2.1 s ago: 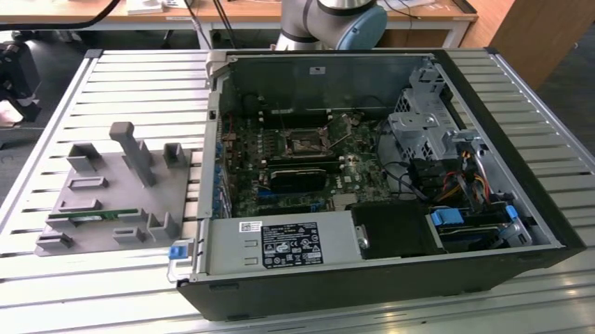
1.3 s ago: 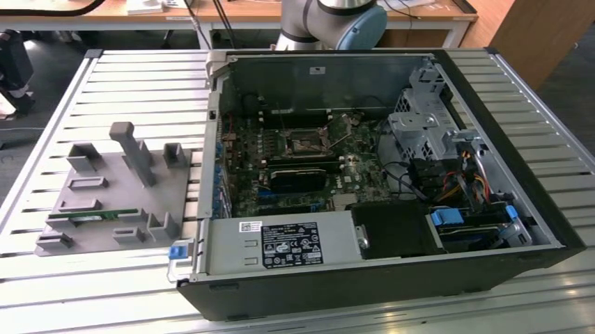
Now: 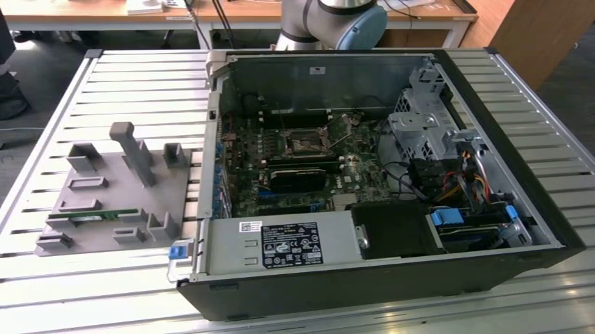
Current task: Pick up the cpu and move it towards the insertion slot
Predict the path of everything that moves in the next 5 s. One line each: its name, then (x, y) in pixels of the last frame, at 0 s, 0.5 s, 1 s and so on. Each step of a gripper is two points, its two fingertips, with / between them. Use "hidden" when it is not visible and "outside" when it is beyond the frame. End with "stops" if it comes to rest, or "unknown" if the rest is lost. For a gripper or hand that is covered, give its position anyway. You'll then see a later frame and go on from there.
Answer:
square silver CPU: hidden hidden hidden hidden (3, 81) (9, 80) (23, 79) (38, 79) (49, 79) (57, 79) (61, 79)
black two-finger gripper: (0, 91)/(1, 84) (0, 88)/(3, 82) (0, 86)/(8, 80) (0, 85)/(16, 80) (0, 85)/(25, 81) (0, 85)/(34, 81) (9, 83)/(49, 81) (20, 82)/(65, 81) (29, 82)/(76, 82) (36, 82)/(84, 82) (40, 82)/(88, 82)

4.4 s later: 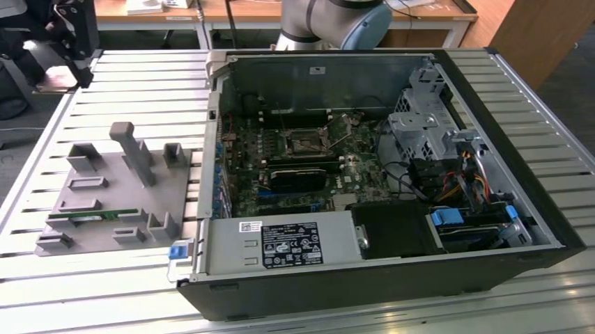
square silver CPU: (56, 79) (60, 79) (65, 79) (70, 79) (75, 79) (80, 79) (85, 79) (90, 79) (96, 78) (100, 78) (105, 78)
black two-finger gripper: (35, 82)/(83, 82) (39, 82)/(87, 82) (44, 82)/(92, 82) (49, 81)/(97, 81) (54, 81)/(101, 81) (58, 81)/(106, 81) (64, 81)/(111, 81) (69, 80)/(116, 81) (74, 80)/(121, 81) (79, 80)/(125, 80) (84, 80)/(130, 80)

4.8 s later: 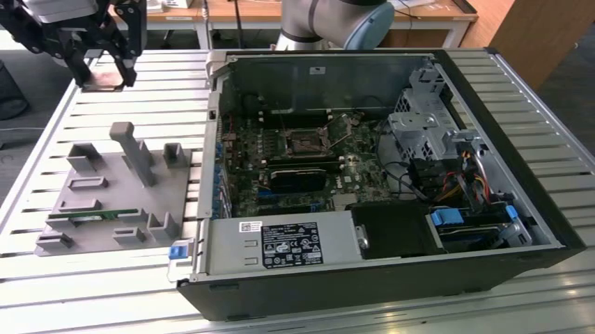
square silver CPU: (103, 78) (108, 77) (114, 77) (119, 77) (124, 77) (129, 77) (135, 76) (140, 75) (145, 74) (148, 73) (152, 71)
black two-finger gripper: (82, 80)/(128, 80) (87, 80)/(134, 80) (92, 80)/(139, 80) (98, 80)/(144, 80) (102, 80)/(149, 80) (108, 79)/(154, 79) (113, 78)/(159, 78) (119, 77)/(164, 77) (123, 76)/(169, 76) (127, 75)/(172, 75) (131, 73)/(175, 73)

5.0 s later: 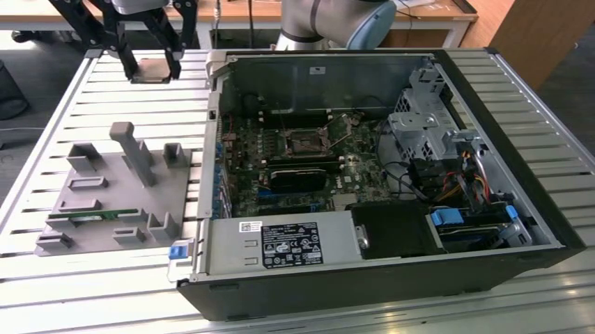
square silver CPU: (152, 71) (156, 70) (160, 69) (166, 68) (172, 68) (178, 66) (185, 66) (192, 65) (201, 65) (211, 64) (219, 64)
black two-finger gripper: (131, 73)/(175, 73) (135, 72)/(179, 72) (140, 71)/(183, 71) (146, 71)/(189, 71) (152, 70)/(195, 70) (158, 70)/(200, 70) (164, 69)/(207, 69) (172, 69)/(215, 68) (181, 68)/(222, 67) (191, 68)/(232, 67) (198, 68)/(239, 67)

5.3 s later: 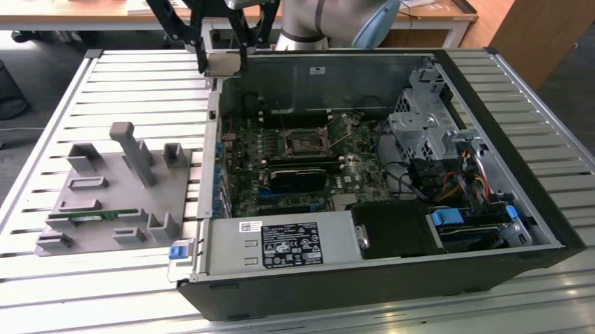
square silver CPU: (223, 64) (229, 64) (235, 64) (240, 64) (245, 63) (250, 63) (256, 63) (260, 63) (265, 63) (270, 63) (276, 63)
black two-finger gripper: (203, 68)/(244, 67) (209, 68)/(250, 67) (214, 67)/(256, 67) (220, 67)/(261, 67) (225, 67)/(267, 67) (231, 67)/(271, 67) (236, 67)/(276, 67) (241, 67)/(281, 67) (245, 67)/(285, 67) (250, 66)/(290, 67) (255, 66)/(296, 67)

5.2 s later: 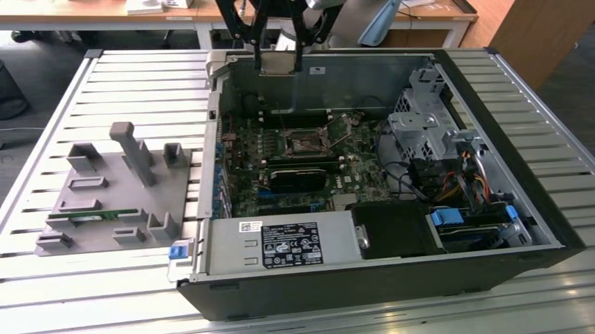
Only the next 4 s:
square silver CPU: (278, 63) (285, 62) (289, 62) (292, 61) (294, 60) (297, 60) (299, 60) (302, 60) (304, 60)
black two-finger gripper: (258, 66)/(298, 67) (265, 65)/(306, 66) (270, 64)/(309, 65) (272, 63)/(311, 65) (275, 63)/(314, 64) (277, 63)/(317, 64) (280, 63)/(319, 64) (282, 63)/(321, 64) (284, 63)/(324, 64)

